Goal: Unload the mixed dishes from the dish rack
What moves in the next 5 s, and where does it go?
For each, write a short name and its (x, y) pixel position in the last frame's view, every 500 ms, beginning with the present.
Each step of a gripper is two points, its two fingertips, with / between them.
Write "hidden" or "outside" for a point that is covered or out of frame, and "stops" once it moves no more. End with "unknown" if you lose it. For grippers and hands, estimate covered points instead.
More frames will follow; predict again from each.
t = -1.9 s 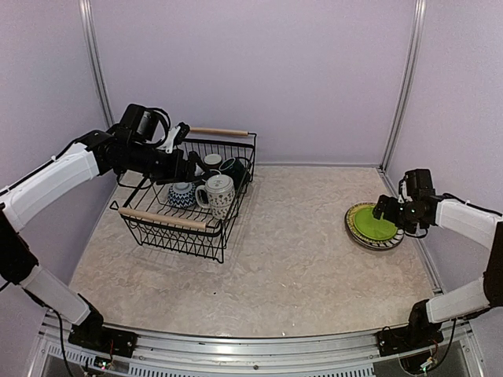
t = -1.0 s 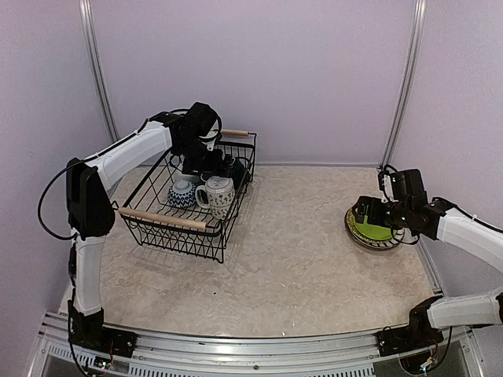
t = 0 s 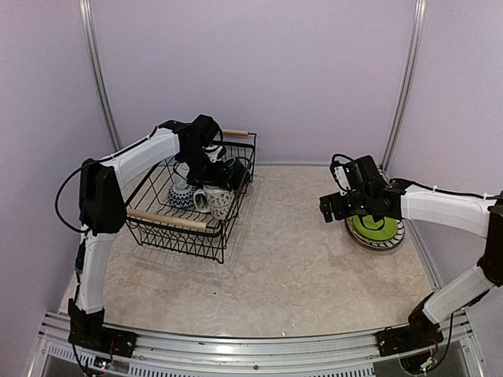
white floral mug: (216, 200) (209, 190) (201, 179) (196, 161) (202, 156) (208, 157) (215, 154) (246, 161) (307, 168) (328, 196) (324, 205)
robot's left gripper: (207, 188)/(231, 191) (204, 188)/(228, 190) (185, 164)/(212, 164) (177, 154)/(199, 142) (185, 152)/(199, 134) (194, 156)/(202, 135) (197, 154)/(201, 130) (184, 151)/(194, 129) (176, 148)/(189, 128) stops
robot's right gripper: (320, 208)/(349, 199) (315, 207)/(344, 199) (287, 183)/(314, 182) (231, 158)/(248, 165) (208, 154)/(217, 163) (208, 153)/(211, 158) (213, 148)/(213, 149) (245, 152)/(246, 152) (300, 160)/(302, 161) (317, 192)/(319, 192) (309, 208)/(311, 208)

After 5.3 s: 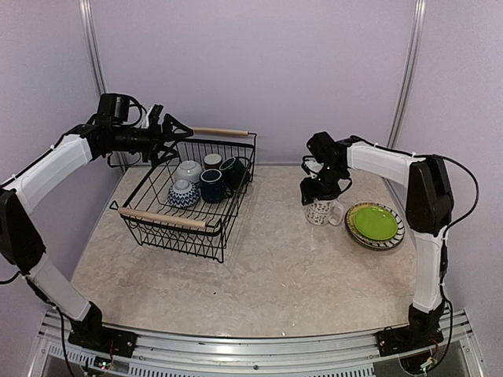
navy blue mug: (213, 186) (213, 186) (213, 186) (213, 186) (213, 186) (214, 188) (209, 192) (200, 177) (196, 165) (201, 164) (202, 160)
robot's left gripper: (178, 153)/(191, 133) (173, 161)/(190, 144) (165, 171)/(188, 160) (189, 171)/(213, 165) (198, 177)/(222, 175) (204, 182)/(225, 182) (200, 185)/(223, 185) (188, 169)/(213, 167) (184, 155)/(206, 147) (191, 158)/(205, 146) (194, 155)/(202, 140)
robot's right gripper: (303, 204)/(319, 201) (301, 187)/(326, 183) (319, 183)/(348, 180) (322, 176)/(351, 175) (326, 170)/(355, 170) (323, 171)/(352, 171) (318, 175)/(346, 175) (294, 183)/(321, 185) (252, 164)/(271, 172) (226, 159)/(237, 172) (220, 151)/(218, 167)

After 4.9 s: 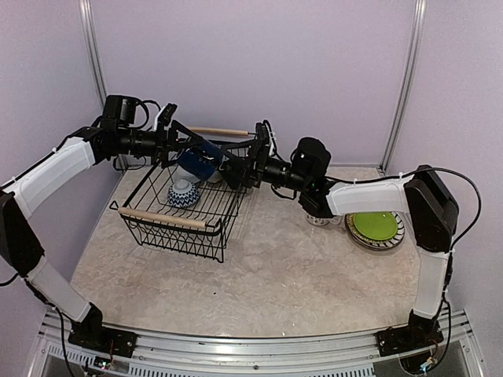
navy blue mug: (200, 159) (206, 162) (217, 170) (232, 171) (289, 184) (336, 225) (338, 247) (336, 242) stops
robot's left gripper: (191, 155)/(201, 141) (199, 159)/(205, 143) (214, 166)/(219, 153) (212, 164)/(219, 152) (191, 148)/(205, 139) (189, 153)/(207, 143) (191, 160)/(211, 149) (204, 175)/(225, 164) (211, 189)/(235, 182) (195, 192)/(222, 186) (183, 222)/(212, 216)
robot's right gripper: (221, 150)/(223, 166) (222, 148)/(218, 162) (222, 156)/(221, 159) (230, 157)/(230, 159) (272, 175)/(273, 176) (329, 228)/(331, 228) (330, 242)/(331, 242) (323, 240)/(330, 240) (312, 230)/(337, 229) (313, 222)/(343, 222) (314, 220)/(343, 221)

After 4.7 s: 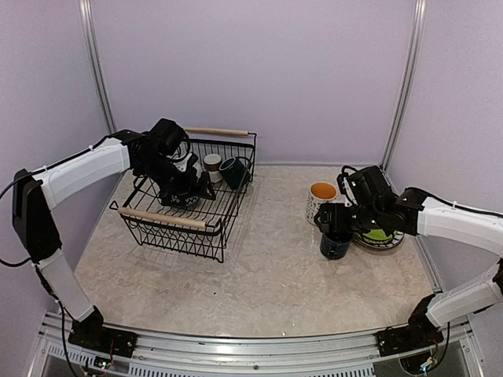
dark green mug: (235, 173) (234, 177) (230, 188) (226, 196) (226, 196) (226, 196) (227, 196) (228, 194) (221, 193) (206, 174) (212, 167)
white cup with brown band: (213, 168) (211, 171) (206, 183) (203, 189) stops
black wire dish rack: (187, 196) (184, 200) (177, 215) (172, 222) stops
blue patterned bowl: (183, 194) (181, 198) (175, 212) (170, 219) stops
plain white bowl: (189, 172) (187, 175) (182, 186) (178, 193) stops
robot's left gripper: (187, 205)/(215, 198) (180, 225)/(209, 219) (170, 246)/(201, 238) (158, 232)/(188, 221) (162, 192)/(190, 184) (200, 186)/(222, 171) (209, 194)/(231, 178) (215, 195)/(234, 183) (211, 196)/(232, 186) (184, 177)/(208, 169) (207, 162)/(220, 145)
robot's right gripper: (315, 219)/(344, 220) (313, 220)/(342, 221) (311, 221)/(340, 222) (308, 223)/(337, 224) (306, 226)/(335, 226) (307, 224)/(336, 224) (307, 222)/(337, 223) (307, 222)/(336, 223) (306, 221)/(335, 222) (298, 219)/(327, 220) (254, 188)/(276, 194)

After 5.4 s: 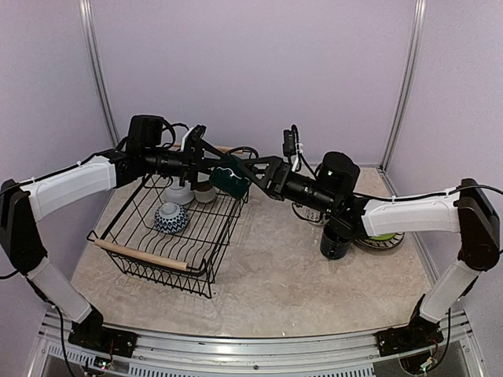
dark green mug: (232, 176) (233, 173) (242, 172) (271, 190) (292, 217) (294, 225) (302, 228) stops
robot's left gripper: (221, 177)/(229, 160) (224, 175)/(228, 159) (228, 174)/(230, 159) (209, 170)/(217, 153) (205, 169)/(216, 153) (203, 170)/(215, 154) (202, 168)/(214, 153) (188, 163)/(207, 150) (182, 172)/(207, 164) (187, 177)/(213, 173) (192, 177)/(213, 176)
robot's right gripper: (239, 164)/(247, 173) (241, 165)/(242, 169) (248, 166)/(248, 167) (269, 185)/(270, 185) (283, 215)/(284, 215) (283, 223)/(284, 223) (292, 229)/(297, 228) (281, 222)/(302, 218) (285, 218)/(314, 213) (289, 213)/(319, 210) (289, 213)/(319, 209)

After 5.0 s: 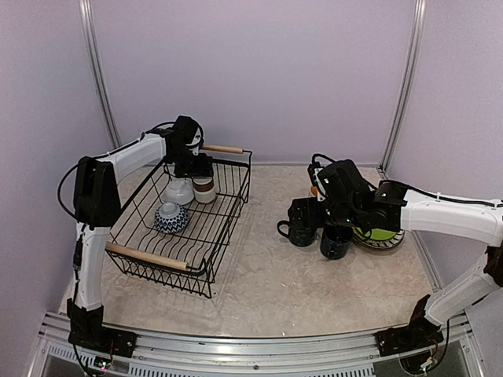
white cup with brown band: (204, 187) (204, 187) (206, 188) (200, 186) (203, 175) (224, 173) (237, 174) (243, 173) (257, 194) (282, 221) (310, 250)
robot's left gripper: (192, 177)/(213, 176) (194, 178)/(219, 180) (196, 179)/(214, 180) (188, 182)/(206, 183) (185, 158)/(201, 152) (210, 167)/(215, 155) (225, 168)/(228, 155) (229, 169)/(231, 156) (214, 168)/(223, 153) (206, 165)/(217, 151) (202, 164)/(214, 150)
robot's right gripper: (289, 213)/(319, 209) (286, 214)/(316, 211) (285, 213)/(315, 211) (283, 211)/(312, 208) (267, 208)/(295, 206) (235, 181)/(248, 188) (241, 169)/(242, 173) (248, 170)/(248, 171) (258, 193)/(258, 193) (281, 226)/(282, 226) (300, 252)/(301, 252)

